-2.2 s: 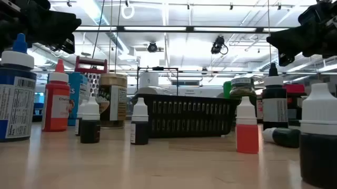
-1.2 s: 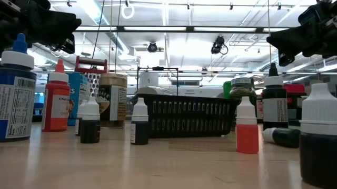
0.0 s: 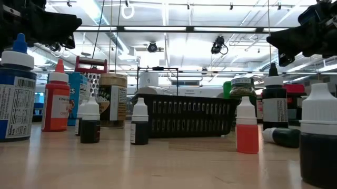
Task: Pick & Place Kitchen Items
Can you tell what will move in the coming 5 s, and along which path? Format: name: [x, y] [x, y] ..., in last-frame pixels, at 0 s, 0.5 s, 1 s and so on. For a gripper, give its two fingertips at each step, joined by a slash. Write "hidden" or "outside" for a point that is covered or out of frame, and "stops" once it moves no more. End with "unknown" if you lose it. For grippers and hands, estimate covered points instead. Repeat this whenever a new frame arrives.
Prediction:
robot's left gripper: [82, 23]/[78, 21] [83, 22]/[79, 18] [83, 18]/[79, 13] [88, 11]/outside outside [94, 19]/[91, 12] [84, 41]/[79, 35] [90, 57]/[85, 52] [87, 58]/[84, 55] [79, 72]/[75, 71] [78, 78]/[73, 77]
robot's right gripper: [270, 36]/[267, 40] [270, 16]/[267, 19] outside/[277, 1] outside/[276, 1] outside outside outside outside outside stops

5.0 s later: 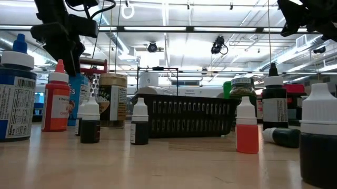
blue Rice Krispies cereal box: [69, 99] [68, 99] [66, 98] [66, 94] [85, 72] [112, 51] [118, 67] hidden hidden hidden hidden
robot's left gripper: [78, 78]/[73, 77] [81, 74]/[77, 74] [69, 85]/[63, 86] [65, 86]/[62, 86] [90, 62]/[88, 61] [111, 35]/[111, 34] [119, 58]/[121, 58] [116, 81]/[119, 82] [110, 89]/[112, 89] [106, 91]/[110, 91] [106, 90]/[111, 91]

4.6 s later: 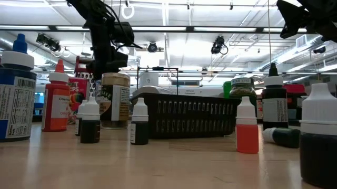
robot's left gripper: [106, 91]/[110, 91] [107, 90]/[111, 91] [107, 89]/[112, 91] [106, 84]/[111, 86] [101, 57]/[102, 56] [93, 52]/[92, 49] [78, 72]/[76, 72] [82, 74]/[80, 74] [83, 74]/[79, 74] [82, 75]/[79, 74] [83, 78]/[80, 79]
robot's right gripper: outside/[277, 3] outside/[277, 3] outside/[277, 3] outside/[276, 4] outside/[276, 4] outside/[275, 3] outside/[274, 1] outside outside/[230, 7] [219, 20]/[222, 27] [218, 20]/[220, 27]

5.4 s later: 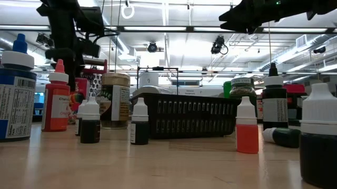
red Froot Loops cereal box: [73, 101] [73, 101] [83, 76] [96, 45] [111, 45] [121, 63] [126, 78] [122, 90] [119, 100] stops
robot's left gripper: [77, 89]/[72, 90] [75, 91]/[72, 91] [79, 77]/[78, 76] [95, 38]/[96, 36] [109, 40]/[111, 39] [120, 58]/[122, 57] [125, 69]/[127, 69] [120, 83]/[122, 83] [117, 95]/[119, 95] [116, 96]/[120, 96] [123, 83]/[127, 82]

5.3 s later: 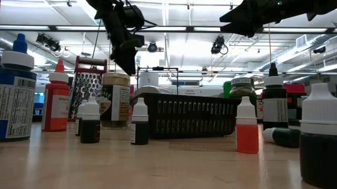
green Apple Jacks cereal box: [237, 103] [237, 103] [237, 103] [237, 103] [237, 103] [231, 96] [216, 61] [201, 57] [185, 52] [174, 50] [165, 53]
robot's left gripper: [130, 75]/[134, 74] [137, 68]/[140, 66] [133, 39]/[135, 36] [133, 33]/[135, 29] [133, 33]/[135, 29] [133, 33]/[135, 29] [132, 34]/[135, 30] [146, 36]/[146, 31] [165, 39]/[165, 34] stops
robot's right gripper: [219, 21]/[220, 30] [222, 42]/[224, 49] [231, 76]/[235, 79] [234, 82]/[238, 85] [239, 86]/[241, 87] [234, 78]/[234, 79] [220, 44]/[221, 45] [205, 39]/[204, 41] [191, 43]/[191, 45] [179, 35]/[179, 37] [171, 36]/[171, 37]

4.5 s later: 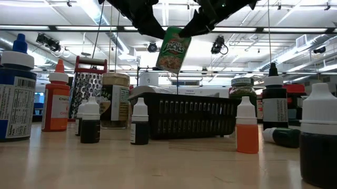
green Apple Jacks cereal box: [174, 50] [165, 53] [162, 48] [160, 49] [152, 56] [139, 55] [133, 53] [134, 68] [126, 79] [121, 87] [122, 89]
robot's left gripper: [165, 38]/[165, 35] [166, 38]/[165, 34] [167, 37]/[166, 32] [166, 37]/[166, 34] [154, 49]/[156, 47] [148, 49]/[150, 48] [133, 41]/[135, 39] [133, 60]/[137, 58] [122, 74]/[126, 73] stops
robot's right gripper: [179, 35]/[179, 37] [171, 36]/[171, 37] [169, 32]/[169, 34] [168, 32]/[169, 34] [173, 33]/[174, 35] [181, 36]/[182, 38] [182, 35]/[182, 37] [181, 34]/[182, 36] [181, 34]/[181, 36] [181, 34]/[181, 36] [178, 28]/[178, 31]

